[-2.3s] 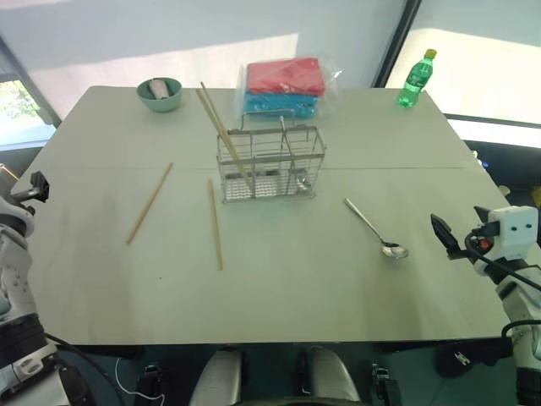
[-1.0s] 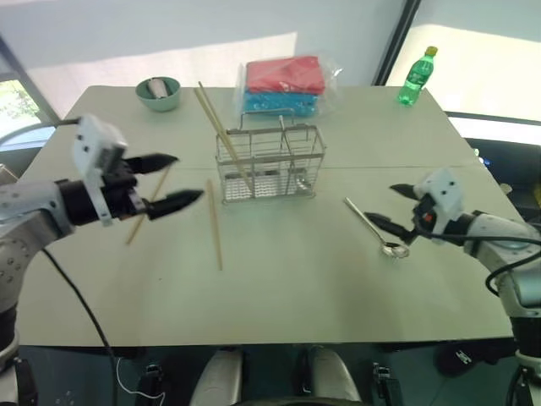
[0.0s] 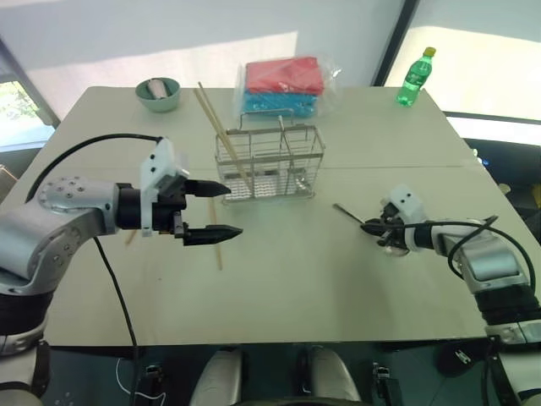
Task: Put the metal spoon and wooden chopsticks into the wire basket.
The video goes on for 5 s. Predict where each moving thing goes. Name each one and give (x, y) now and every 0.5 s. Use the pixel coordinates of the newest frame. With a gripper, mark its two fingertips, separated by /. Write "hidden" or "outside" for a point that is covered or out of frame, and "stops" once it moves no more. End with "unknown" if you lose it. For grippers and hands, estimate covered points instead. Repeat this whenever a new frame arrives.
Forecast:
metal spoon: (370, 229) (391, 164) (315, 94) (282, 88) (284, 140) (287, 152) (291, 153) stops
wooden chopstick: (149, 204) (149, 204) (149, 204) (149, 204) (149, 204) (149, 204) (149, 204) (149, 204) (148, 203) (139, 173) (158, 94)
left gripper: (243, 231)/(232, 191) (241, 223)/(227, 184) (237, 196)/(219, 161) (230, 186)/(207, 151) (226, 177)/(201, 142) (186, 147)/(155, 125) (158, 146)/(132, 136) (164, 182)/(149, 176) (161, 192)/(150, 187) (145, 165)/(142, 163) (157, 75)/(153, 74)
right gripper: (360, 226)/(365, 222) (384, 164)/(389, 160) (311, 94)/(316, 91) (279, 89)/(285, 86) (271, 91)/(301, 84) (306, 136)/(332, 106) (333, 190)/(349, 145) (333, 225)/(349, 181) (335, 227)/(351, 183) (334, 223)/(350, 179) (333, 220)/(349, 177)

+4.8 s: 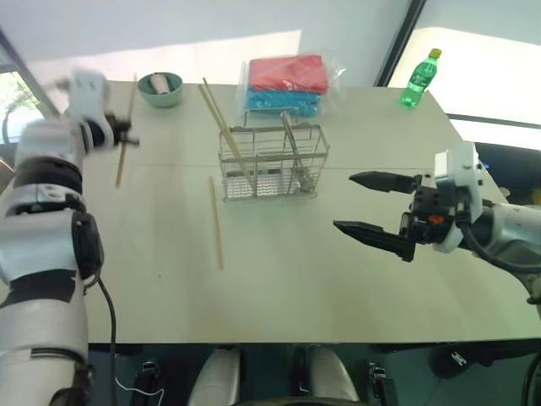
wooden chopstick: (127, 131) (204, 37) (243, 98) (251, 144) stops
wooden chopstick: (216, 224) (216, 224) (216, 224) (216, 224) (216, 224) (217, 224) (222, 222) (228, 222) stops
left gripper: (131, 125)/(128, 124) (196, 0)/(191, 0) (249, 71)/(236, 67) (224, 63)/(194, 58) (161, 29)/(126, 28) (199, 154)/(176, 149) (209, 182)/(189, 176) (212, 183)/(193, 178) (227, 176)/(208, 172) (222, 184)/(206, 179) (214, 189)/(202, 184)
right gripper: (332, 222)/(348, 178) (333, 217)/(351, 175) (341, 211)/(364, 173) (343, 200)/(367, 165) (340, 193)/(364, 160) (335, 193)/(358, 159) (334, 196)/(359, 164) (335, 197)/(360, 166) (336, 192)/(362, 161) stops

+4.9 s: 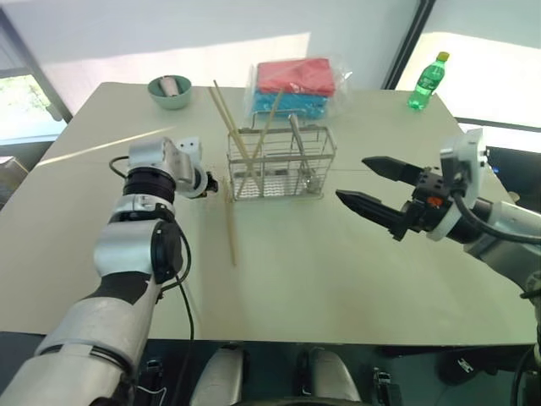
wooden chopstick: (228, 222) (228, 222) (228, 222) (228, 222) (228, 222) (228, 222) (228, 222) (220, 222) (220, 223) (217, 224) (211, 224)
left gripper: (216, 189)/(203, 184) (205, 189)/(198, 186) (191, 185)/(179, 179) (207, 196)/(195, 181) (192, 195)/(180, 179) (163, 186)/(147, 174) (180, 207)/(172, 190) (211, 211)/(196, 194) (220, 208)/(205, 193) (218, 211)/(210, 202) (215, 212)/(211, 210)
right gripper: (336, 191)/(361, 160) (336, 190)/(362, 159) (335, 189)/(358, 158) (334, 188)/(357, 157) (334, 189)/(357, 159) (334, 189)/(357, 160) (328, 194)/(350, 166) (327, 194)/(350, 167) (325, 202)/(348, 173) (325, 214)/(347, 183) (325, 222)/(347, 189)

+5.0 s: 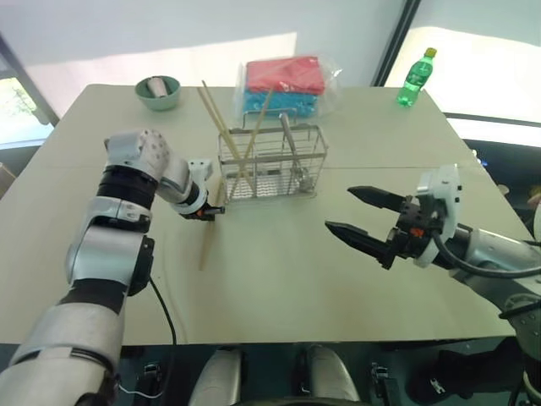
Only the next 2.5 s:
wooden chopstick: (211, 224) (186, 217) (152, 132) (155, 36) (216, 80) (256, 121)
left gripper: (215, 212)/(211, 210) (189, 207)/(185, 205) (153, 122)/(149, 120) (154, 26)/(149, 23) (220, 79)/(212, 75) (266, 113)/(244, 104)
right gripper: (325, 222)/(347, 189) (324, 217)/(346, 183) (326, 211)/(347, 177) (330, 208)/(351, 177) (330, 209)/(353, 179) (330, 209)/(355, 181)

